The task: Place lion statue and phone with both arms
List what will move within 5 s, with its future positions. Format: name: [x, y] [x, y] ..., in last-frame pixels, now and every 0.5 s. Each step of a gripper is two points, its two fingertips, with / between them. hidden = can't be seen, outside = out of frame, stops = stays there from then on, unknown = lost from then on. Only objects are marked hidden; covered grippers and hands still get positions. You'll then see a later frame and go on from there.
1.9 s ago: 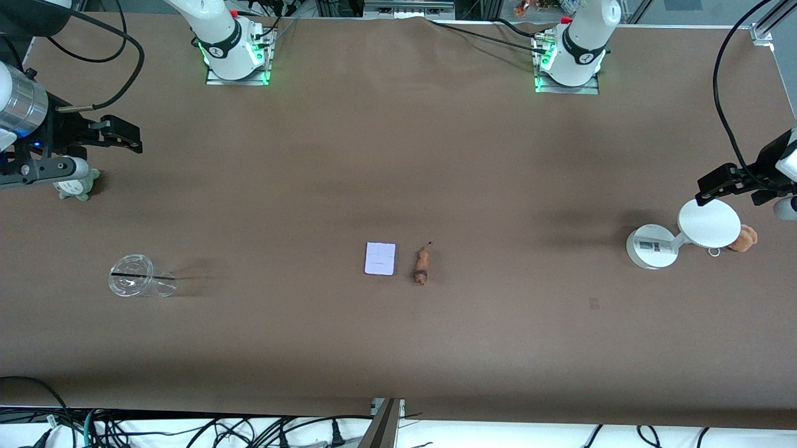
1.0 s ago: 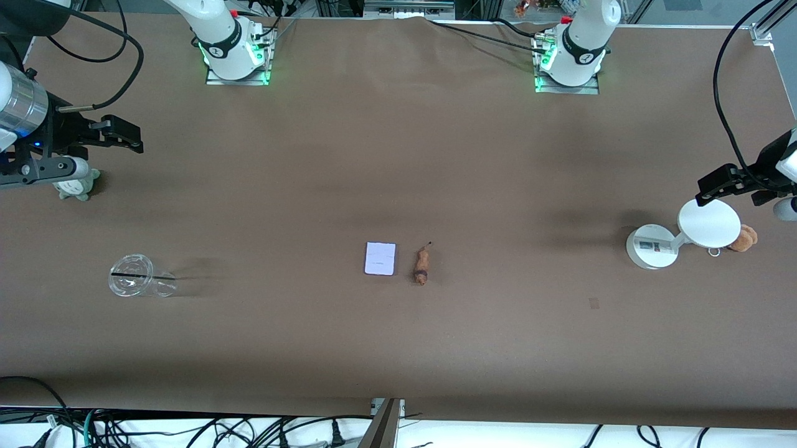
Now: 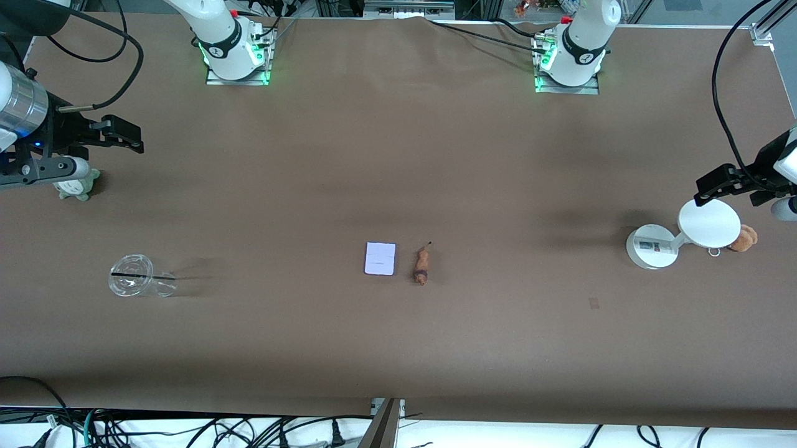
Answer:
robot's left gripper: [698, 201]/[750, 200] [697, 202]/[748, 202] [694, 204]/[745, 203] [686, 206]/[737, 206] [640, 213]/[688, 215] [570, 229]/[615, 227] [486, 248]/[526, 242] [430, 269]/[466, 262] [413, 271]/[449, 267] [405, 275]/[439, 271] [406, 278]/[438, 274]
robot's right gripper: [90, 155]/[140, 149] [90, 155]/[140, 149] [90, 157]/[140, 151] [94, 166]/[143, 159] [108, 180]/[155, 174] [112, 194]/[159, 188] [150, 225]/[192, 218] [184, 249]/[224, 242] [217, 255]/[256, 252] [232, 257]/[270, 255] [245, 260]/[282, 258]

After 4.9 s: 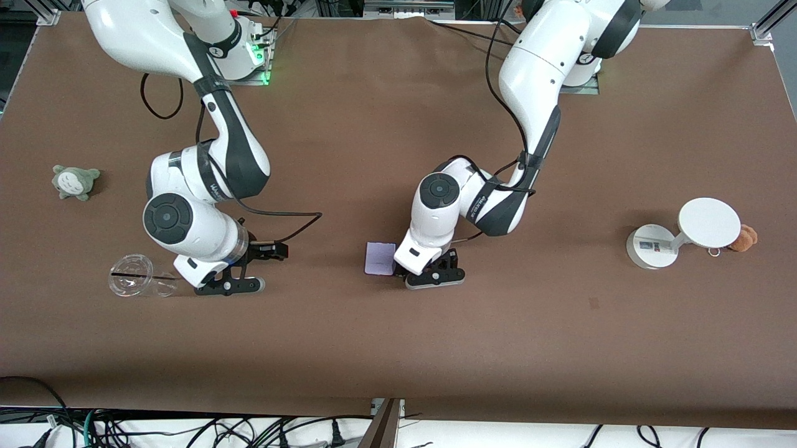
lavender phone: [380, 259] [380, 259] [380, 259] [380, 259] [380, 259] [380, 259] [380, 259] [379, 259] [378, 260] [361, 266] [302, 281]
robot's left gripper: [405, 278]/[438, 274] [414, 279]/[432, 277] [429, 291]/[443, 289] [492, 300]/[507, 300] [549, 280]/[564, 280] [579, 262]/[592, 261] [595, 259]/[608, 258] [593, 257]/[606, 257] [591, 257]/[605, 257] [588, 260]/[621, 259] [609, 249]/[648, 248]
robot's right gripper: [242, 259]/[279, 257] [262, 259]/[299, 259] [284, 257]/[320, 259] [331, 248]/[365, 253] [359, 247]/[391, 250] [368, 252]/[400, 254] [366, 257]/[398, 259] [364, 259]/[396, 261] [365, 260]/[396, 262] [355, 268]/[383, 269] [280, 289]/[310, 285]

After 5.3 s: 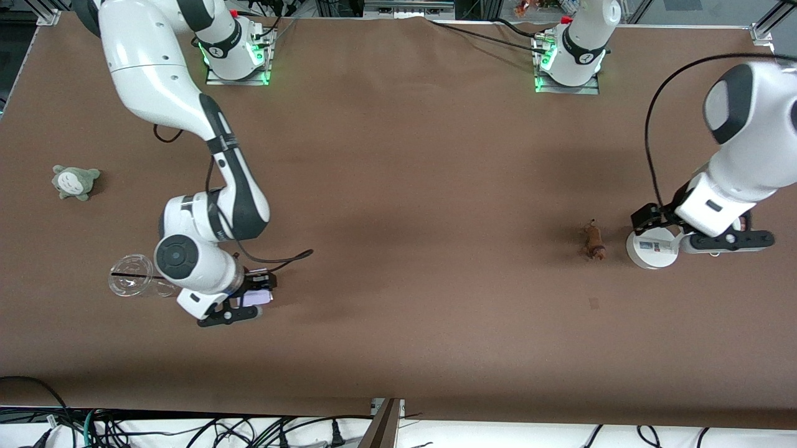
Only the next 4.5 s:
lavender phone: [257, 289] [233, 286] [211, 284] [205, 285] stops
robot's left gripper: [638, 231]/[682, 229] [678, 211]/[728, 209] [731, 196]/[785, 194] [741, 192]/[795, 188] [739, 187]/[791, 184] [739, 182]/[792, 178] [757, 177]/outside [743, 177]/[795, 174] stops
robot's right gripper: [237, 293]/[267, 287] [209, 286]/[238, 282] [195, 288]/[224, 285] [189, 287]/[218, 285] [182, 289]/[217, 287] [181, 292]/[219, 287] [154, 253]/[197, 248] [109, 195]/[157, 190] [73, 159]/[125, 155] [80, 157]/[131, 152]

